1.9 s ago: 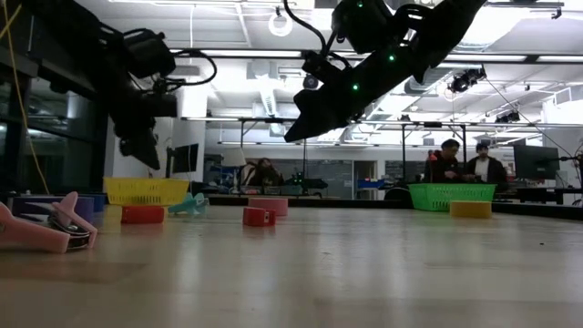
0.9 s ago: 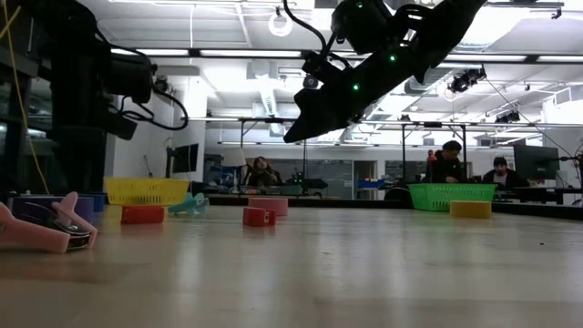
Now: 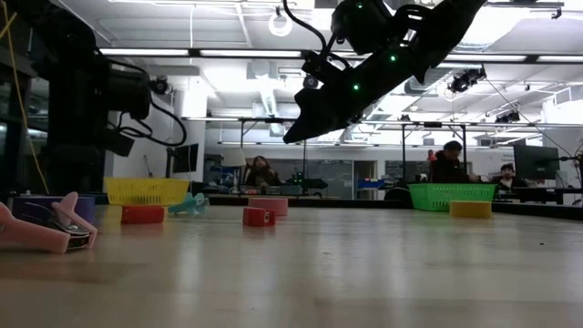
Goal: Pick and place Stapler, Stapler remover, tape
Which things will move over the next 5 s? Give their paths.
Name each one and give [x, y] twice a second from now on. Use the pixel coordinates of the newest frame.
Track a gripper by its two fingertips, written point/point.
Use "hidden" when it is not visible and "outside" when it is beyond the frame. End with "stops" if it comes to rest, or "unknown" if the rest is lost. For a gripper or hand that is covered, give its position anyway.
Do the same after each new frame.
blue tape roll: [79, 203] [146, 187] [167, 161] [163, 160] [159, 161] [157, 164] [156, 166] [160, 169] [159, 174] [152, 194] [152, 194]
robot's left gripper: [72, 205]/[72, 207] [152, 182]/[153, 183] [163, 153]/[165, 154] [158, 152]/[160, 154] [152, 152]/[154, 154] [151, 158]/[153, 159] [150, 158]/[155, 163] [149, 157]/[161, 167] [146, 157]/[158, 168] [152, 159]/[164, 168] [156, 159]/[167, 166]

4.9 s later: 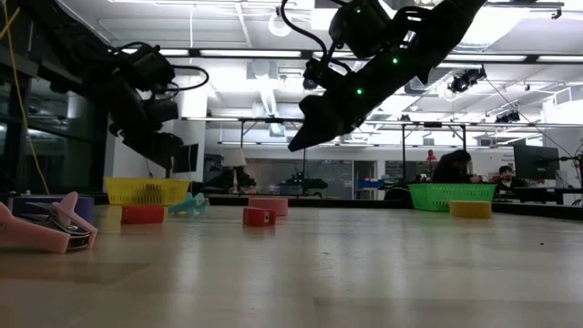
purple tape roll: [53, 211] [53, 211] [53, 211] [53, 211] [53, 211] [50, 211] [44, 211] [89, 196] [148, 155] [155, 137] [147, 144]
robot's left gripper: [157, 159]/[169, 166] [166, 163]/[168, 164] [147, 177]/[137, 173] [128, 178]/[112, 173] [94, 183]/[74, 179] [76, 204]/[55, 204] [71, 211]/[60, 212] [107, 200]/[104, 201] [168, 124]/[169, 126] [152, 125]/[153, 128] [150, 134]/[152, 136]

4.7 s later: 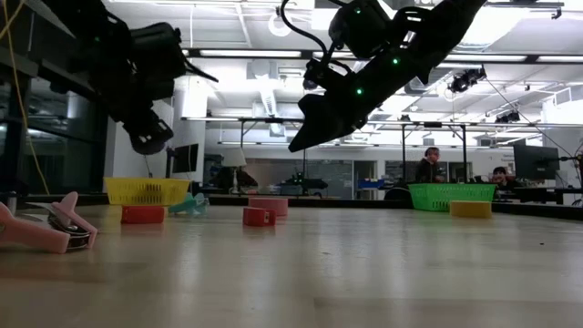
purple tape roll: [148, 138] [146, 148] [144, 157] [143, 166] [144, 175] [145, 183] [146, 188] stops
robot's left gripper: [144, 128]/[146, 130] [148, 145]/[150, 148] [138, 151]/[140, 153] [132, 159]/[134, 162] [129, 161]/[136, 170] [126, 156]/[138, 171] [139, 155]/[149, 170] [159, 140]/[169, 154] [225, 136]/[232, 146] [241, 148]/[246, 153] [269, 159]/[273, 162]
robot's right gripper: [291, 148]/[303, 145] [291, 148]/[303, 145] [292, 149]/[303, 145] [291, 148]/[303, 144] [292, 149]/[303, 145] [292, 149]/[303, 145] [292, 149]/[303, 145] [292, 149]/[303, 146] [292, 149]/[303, 146] [296, 147]/[308, 140] [310, 138]/[325, 128]

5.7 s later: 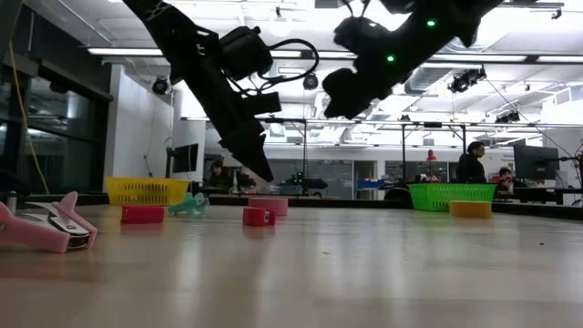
pink tape roll: [268, 207] [268, 207] [268, 207] [268, 207] [262, 207] [238, 179] [197, 156] [155, 158] [139, 161] [146, 164] [152, 168]
robot's left gripper: [266, 174]/[269, 180] [266, 178]/[270, 183] [266, 187]/[268, 193] [263, 200]/[265, 206] [262, 203]/[263, 205] [238, 171]/[238, 172] [188, 138]/[188, 140] [150, 149]/[151, 151] [135, 151]/[136, 153] [146, 156]/[147, 158] [148, 159]/[150, 162]
robot's right gripper: [328, 114]/[343, 105] [359, 83]/[371, 86] [366, 86]/[377, 89] [366, 88]/[377, 90] [366, 88]/[377, 90] [367, 92]/[377, 94] [367, 97]/[378, 98] [368, 100]/[379, 101] [368, 102]/[379, 103] [369, 103]/[379, 104] [370, 108]/[380, 108]

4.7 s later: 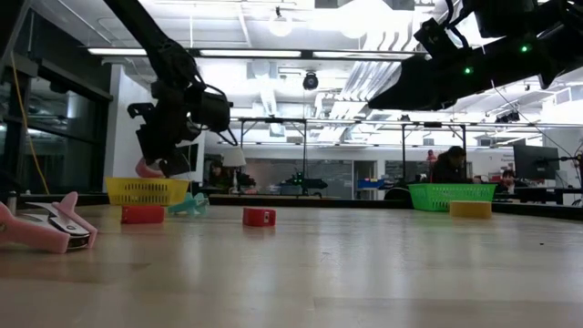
pink tape roll: [151, 168] [153, 169] [156, 170] [153, 175] [152, 177] [152, 177] [150, 176] [146, 176] [143, 176] stops
robot's left gripper: [147, 158]/[148, 160] [150, 159]/[151, 161] [153, 159]/[154, 161] [150, 155]/[154, 162] [156, 152]/[162, 163] [167, 161]/[171, 168] [167, 168]/[167, 168] [164, 173]/[164, 174] [152, 165]/[152, 165] [147, 163]/[147, 163] [153, 165]/[153, 165]

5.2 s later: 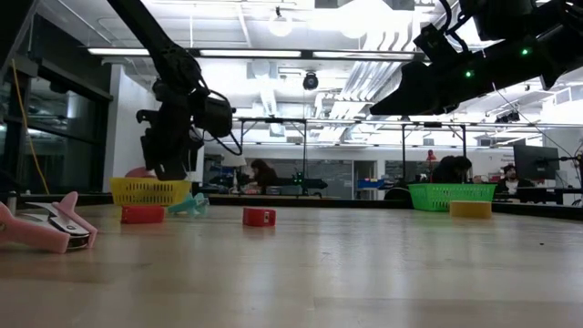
teal stapler: [189, 204] [189, 204] [189, 204] [189, 204] [189, 204] [189, 204] [192, 204] [203, 204] stops
robot's left gripper: [149, 166]/[149, 166] [154, 157]/[154, 157] [186, 148]/[184, 151] [197, 169]/[178, 173] [172, 196]/[152, 201] [170, 211]/[153, 217] [178, 215]/[164, 220] [189, 215]/[177, 218] [183, 216]/[175, 218] [172, 218]/[166, 221] [170, 217]/[166, 222]

